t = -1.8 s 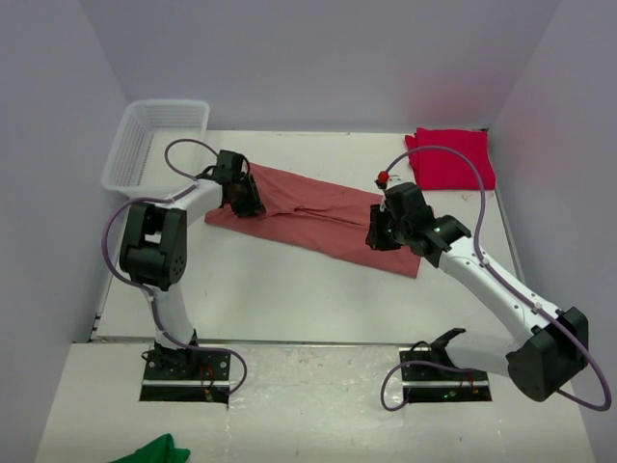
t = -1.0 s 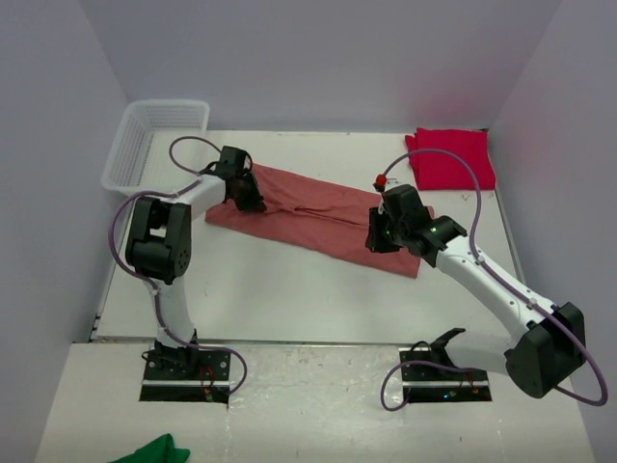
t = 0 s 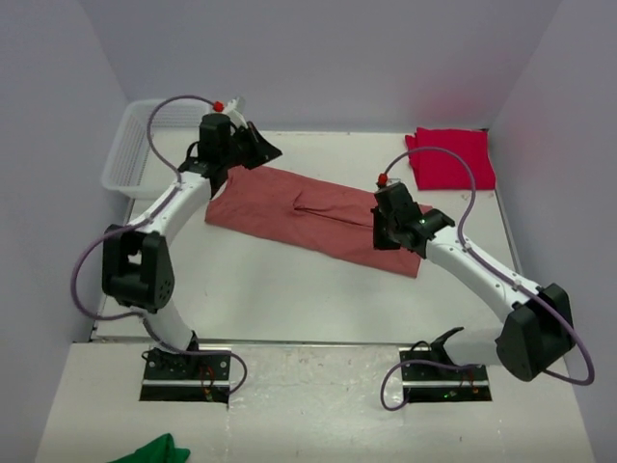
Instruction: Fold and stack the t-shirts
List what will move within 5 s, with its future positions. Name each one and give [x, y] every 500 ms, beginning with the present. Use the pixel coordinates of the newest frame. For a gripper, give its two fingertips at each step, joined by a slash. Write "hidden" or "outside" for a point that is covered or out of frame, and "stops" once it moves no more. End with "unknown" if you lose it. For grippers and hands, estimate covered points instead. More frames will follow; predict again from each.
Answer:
salmon pink t-shirt: [317, 218] [317, 218] [317, 218] [322, 218] [323, 224] [310, 239] [306, 240] [305, 239] [305, 239] [306, 233] [306, 231]
robot's left gripper: [281, 154]/[281, 154] [271, 196]/[271, 196] [274, 202]/[274, 202] [278, 192]/[278, 192] [293, 176]/[293, 176] [297, 180]/[297, 180] [282, 139]/[282, 139] [301, 184]/[301, 184] [304, 191]/[304, 191] [314, 185]/[314, 185] [312, 184]/[312, 184]
robot's right gripper: [376, 242]/[377, 242] [359, 238]/[359, 238] [358, 248]/[358, 248] [355, 251]/[355, 251] [317, 265]/[317, 265] [281, 277]/[281, 277] [285, 283]/[305, 275] [354, 302]/[354, 302] [349, 306]/[349, 306] [335, 308]/[335, 308] [325, 304]/[325, 304]

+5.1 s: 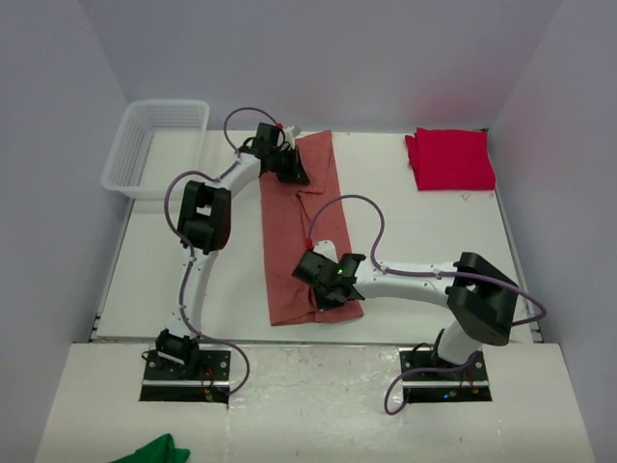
robot's left gripper: [309, 182]/[309, 182] [287, 157]/[297, 155] [256, 219]/[263, 217] [263, 257]/[268, 255] [264, 263]/[269, 262] [250, 277]/[267, 274] [254, 307]/[269, 302] [269, 318]/[278, 315] [273, 324]/[282, 322] [273, 323]/[281, 320] [277, 321]/[277, 321]
robot's right gripper: [326, 304]/[326, 304] [341, 306]/[366, 303] [365, 302]/[372, 303] [353, 309]/[372, 311] [353, 311]/[362, 312] [353, 311]/[353, 311] stops

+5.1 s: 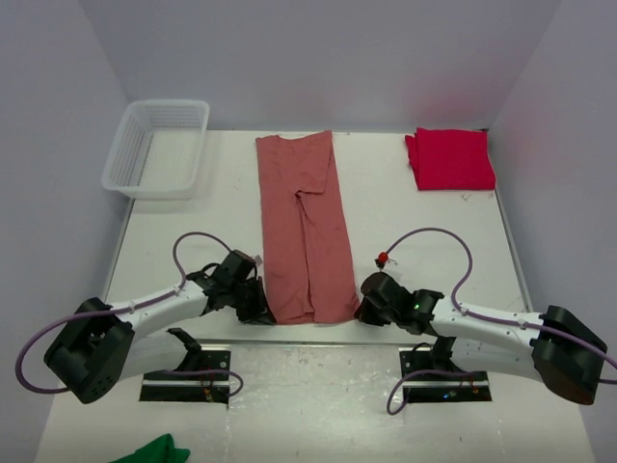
salmon pink t-shirt: [306, 231] [305, 235] [303, 242] [302, 225] [302, 210] [302, 203] [302, 200] [302, 200] [302, 200] [302, 200] [301, 206]
robot's left gripper: [275, 321]/[275, 321] [270, 325]/[270, 325] [264, 329]/[264, 329] [268, 284]/[268, 284] [267, 229]/[267, 229] [272, 208]/[272, 208] [254, 185]/[277, 179] [281, 181]/[281, 181] [295, 219]/[295, 219] [286, 240]/[286, 240] [280, 252]/[280, 252]
robot's right gripper: [356, 315]/[356, 315] [355, 323]/[356, 323] [350, 333]/[350, 333] [344, 290]/[344, 290] [338, 224]/[338, 224] [335, 204]/[335, 204] [328, 195]/[354, 190] [341, 185]/[341, 185] [316, 226]/[316, 226] [321, 246]/[321, 246] [323, 254]/[323, 254]

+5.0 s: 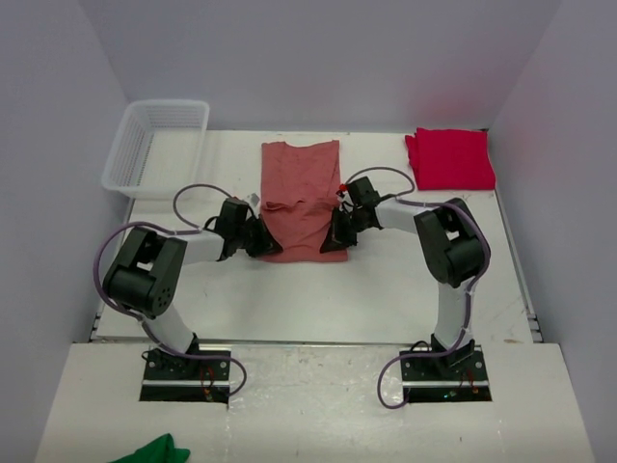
salmon pink t-shirt: [302, 204] [292, 226] [292, 244] [293, 248] [293, 248] [293, 248] [293, 248] [295, 242] stops
robot's left gripper: [280, 250]/[280, 250] [273, 274]/[273, 274] [261, 275]/[261, 275] [266, 255]/[266, 255] [288, 258]/[288, 258] [291, 262]/[291, 262] [274, 250]/[274, 250] [276, 237]/[276, 237] [276, 222]/[276, 222] [271, 250]/[271, 250] [269, 252]/[269, 252]
robot's right gripper: [323, 252]/[323, 252] [318, 276]/[318, 276] [317, 299]/[317, 299] [324, 249]/[327, 249] [320, 258]/[320, 258] [316, 256]/[316, 256] [317, 225]/[317, 225] [318, 256]/[318, 256] [301, 264]/[301, 264] [290, 259]/[290, 259] [300, 249]/[300, 249]

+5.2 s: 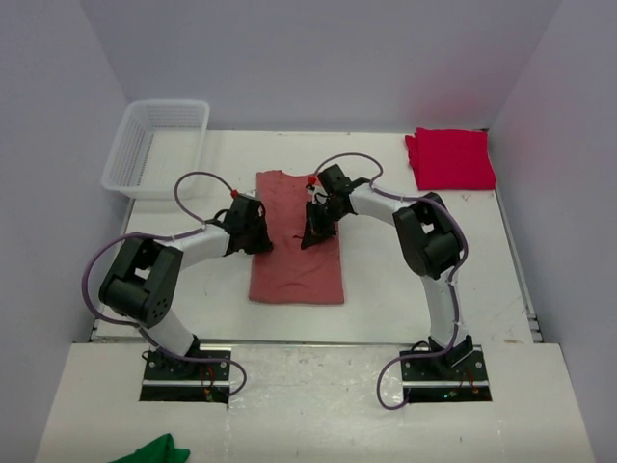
robot's left gripper: [271, 247]/[271, 247] [262, 247]/[262, 247] [257, 249]/[257, 249] [258, 246]/[258, 246] [265, 236]/[265, 236] [262, 234]/[262, 234] [252, 231]/[253, 231] [239, 236]/[239, 236] [239, 258]/[239, 258] [236, 269]/[236, 269] [243, 276]/[243, 276]
robot's right gripper: [302, 247]/[302, 247] [308, 243]/[308, 243] [317, 230]/[317, 230] [332, 248]/[332, 248] [331, 247]/[331, 247] [334, 252]/[334, 252] [347, 248]/[350, 248] [323, 270]/[323, 270] [311, 288]/[315, 289] [324, 302]/[328, 302] [332, 296]/[332, 296]

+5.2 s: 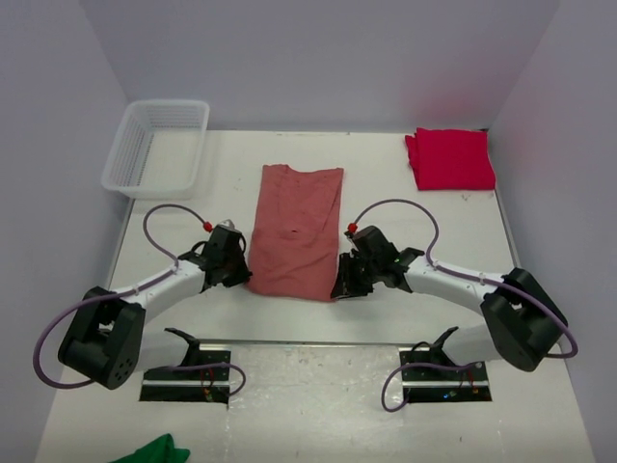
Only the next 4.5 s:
robot's left gripper: [250, 277]/[250, 277] [256, 281]/[256, 281] [253, 285]/[253, 285] [244, 292]/[244, 292] [251, 293]/[258, 290] [250, 297]/[262, 291] [250, 293]/[261, 288] [255, 292]/[255, 292] [254, 297]/[254, 297] [256, 297]/[256, 297]
robot's right gripper: [331, 296]/[337, 296] [332, 297]/[348, 298] [336, 292]/[346, 294] [340, 294]/[340, 295] [340, 294]/[340, 294] [340, 294]/[340, 294] [340, 294]/[340, 294] [340, 294]/[340, 294] [340, 297]/[340, 297] [346, 297]/[346, 297]

